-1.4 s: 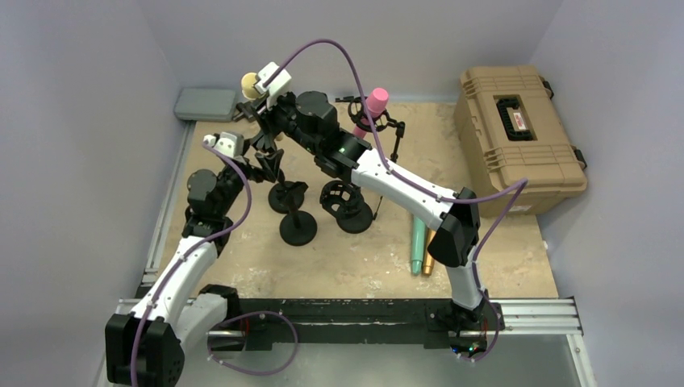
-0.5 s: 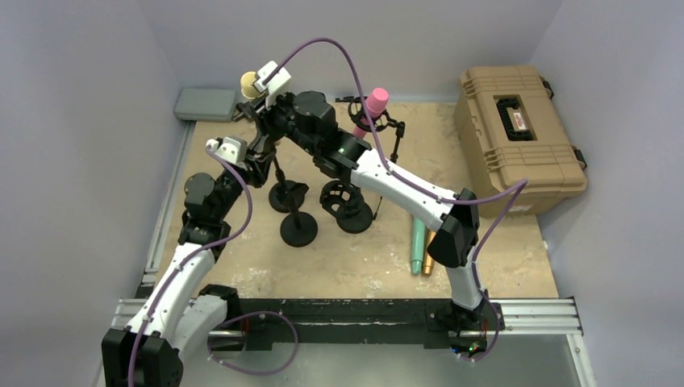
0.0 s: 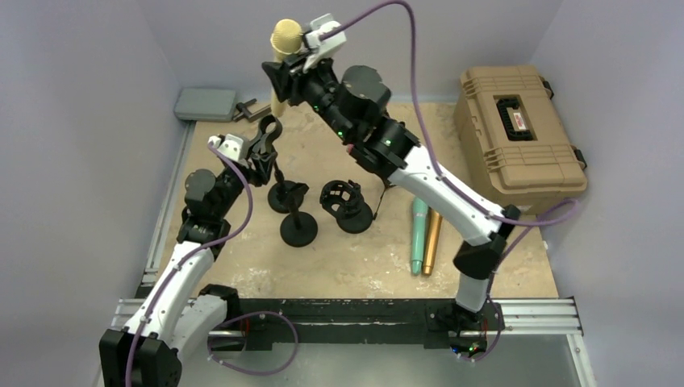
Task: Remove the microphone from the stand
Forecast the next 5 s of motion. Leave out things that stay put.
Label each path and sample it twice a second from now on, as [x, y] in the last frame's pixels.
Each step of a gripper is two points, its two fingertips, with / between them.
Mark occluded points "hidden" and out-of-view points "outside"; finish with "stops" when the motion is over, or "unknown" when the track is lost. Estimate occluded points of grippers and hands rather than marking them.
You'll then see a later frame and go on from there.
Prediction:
pale yellow microphone: [282, 64] [335, 129] [387, 194] [398, 220] [398, 233] [402, 231] stops
robot's left gripper: [258, 145]/[274, 151] [255, 144]/[274, 150] [246, 144]/[273, 152] [239, 143]/[272, 152] [230, 141]/[265, 150] [222, 144]/[258, 152] [194, 169]/[235, 170] [211, 146]/[249, 145] [241, 132]/[267, 130] [251, 124]/[264, 125] [258, 122]/[266, 123]
robot's right gripper: [266, 62]/[280, 55] [368, 133]/[380, 128] [395, 196]/[406, 195] [390, 208]/[401, 209] [390, 224]/[401, 225] [395, 223]/[405, 224] [394, 220]/[409, 221] [391, 207]/[414, 207] [393, 196]/[416, 195] stops

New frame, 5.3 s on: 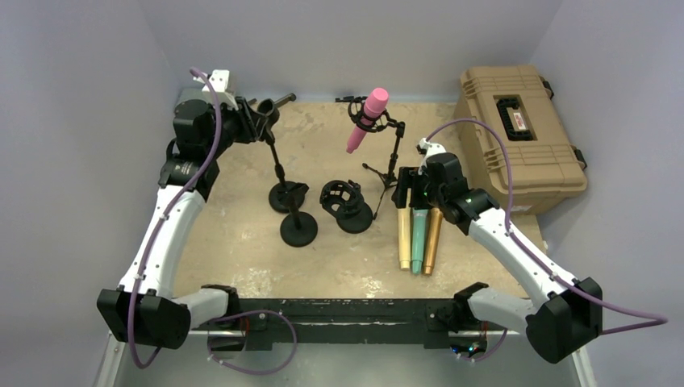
pink microphone: [368, 119] [368, 119] [368, 119] [368, 119] [368, 119] [368, 119] [368, 119] [367, 119] [366, 118] [374, 105] [410, 84]
black round-base stand with ring clip: [277, 161] [280, 159] [292, 173] stops
robot's left gripper: [259, 120]/[267, 121] [267, 117]/[275, 118] [277, 153]/[283, 153] [266, 159]/[289, 157] [249, 150]/[276, 156] [251, 158]/[277, 168] [254, 157]/[280, 168] stops
robot's right gripper: [394, 197]/[416, 195] [394, 197]/[416, 196] [394, 198]/[416, 196] [394, 194]/[425, 192] [399, 176]/[431, 175] [394, 140]/[424, 144] [383, 107]/[414, 109] [368, 100]/[394, 98] [365, 101]/[381, 99] [369, 85]/[386, 84] [409, 55]/[428, 55]

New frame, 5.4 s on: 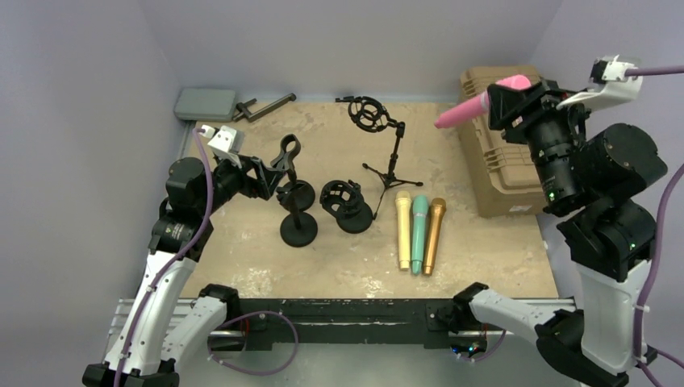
pink microphone: [484, 101] [424, 202] [398, 232] stops
gold microphone: [434, 234] [434, 234] [434, 234] [434, 234] [434, 234] [435, 235] [443, 237] [453, 241] [447, 239] [441, 237] [448, 239]
short black round-base stand with shock mount: [347, 207] [347, 207] [347, 207] [347, 207] [347, 207] [347, 207] [347, 207] [347, 207] [347, 207] [346, 207] [330, 208]
robot's right gripper: [491, 82]/[512, 86] [417, 182]/[434, 181] [389, 209]/[403, 208] [388, 200]/[402, 201] [386, 198]/[400, 199] [385, 199]/[402, 200] [396, 186]/[409, 187] [394, 155]/[414, 151] [380, 140]/[388, 134] [382, 135]/[385, 134] [391, 126]/[394, 127]

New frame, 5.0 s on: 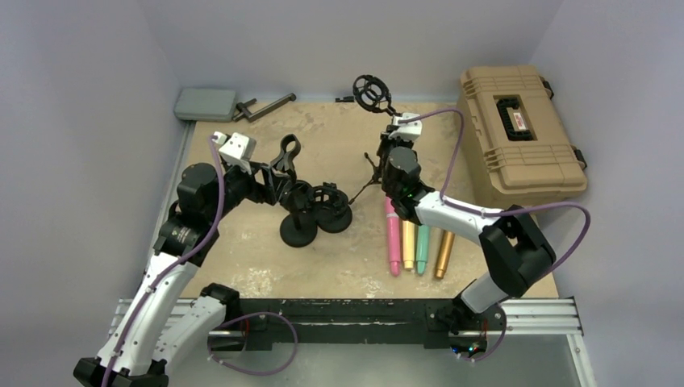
pink microphone: [393, 233] [393, 233] [393, 233] [393, 233] [393, 233] [393, 233] [393, 233] [386, 238] [374, 242] [369, 242] [367, 243]
black tripod stand with shock mount: [381, 136] [375, 137] [375, 137] [375, 137] [375, 137] [375, 136] [376, 134] [360, 128] [351, 135] stops
robot's left gripper: [262, 164]/[288, 176] [262, 165]/[287, 173] [291, 158]/[309, 160] [335, 161]/[352, 163] [348, 165]/[366, 169] [314, 178]/[332, 185] [303, 186]/[322, 192] [298, 184]/[318, 189] [296, 183]/[317, 188] [314, 168]/[336, 173] [321, 171]/[342, 176]
robot's right gripper: [389, 127]/[392, 127] [374, 132]/[389, 134] [388, 158]/[420, 159] [399, 165]/[422, 169] [391, 161]/[407, 156] [371, 143]/[382, 134] [378, 129]/[380, 128] [363, 123]/[367, 123] [356, 137]/[382, 136] [381, 150]/[400, 149] [361, 150]/[369, 156]

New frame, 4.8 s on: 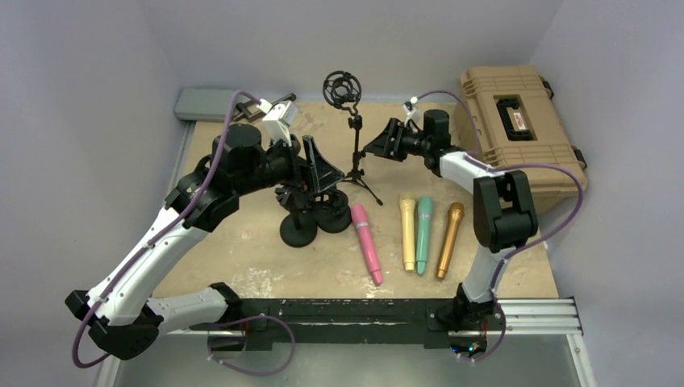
robot's left gripper: [321, 170]/[343, 174] [319, 173]/[340, 178] [316, 176]/[337, 181] [311, 181]/[332, 186] [308, 183]/[328, 188] [306, 186]/[326, 192] [307, 184]/[327, 190] [305, 184]/[325, 191] [304, 184]/[324, 191] [303, 186]/[322, 193] [301, 189]/[321, 196]
robot's right gripper: [364, 149]/[374, 153] [359, 151]/[363, 157] [358, 152]/[360, 156] [358, 153]/[359, 154] [358, 156]/[358, 154] [362, 157]/[366, 157] [361, 147]/[366, 155] [357, 149]/[360, 155] stops

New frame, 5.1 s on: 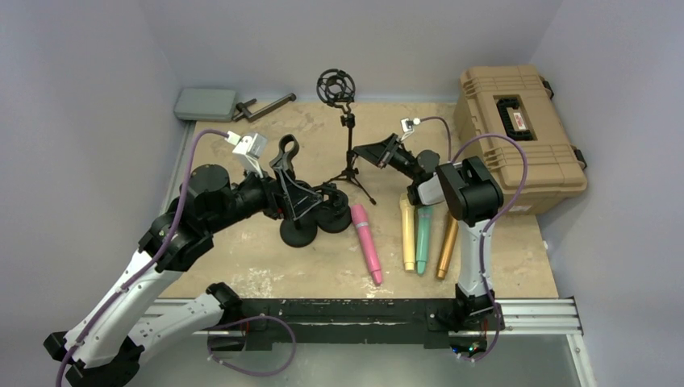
robot's right gripper: [353, 150]/[354, 150] [355, 151]/[355, 151] [355, 157]/[364, 160] [355, 160]/[367, 176] [360, 146]/[366, 159] [354, 145]/[357, 157] [354, 152]/[354, 154] [354, 153]/[354, 155] [350, 152]/[350, 153] [355, 164]/[357, 165] [357, 154]/[368, 155]

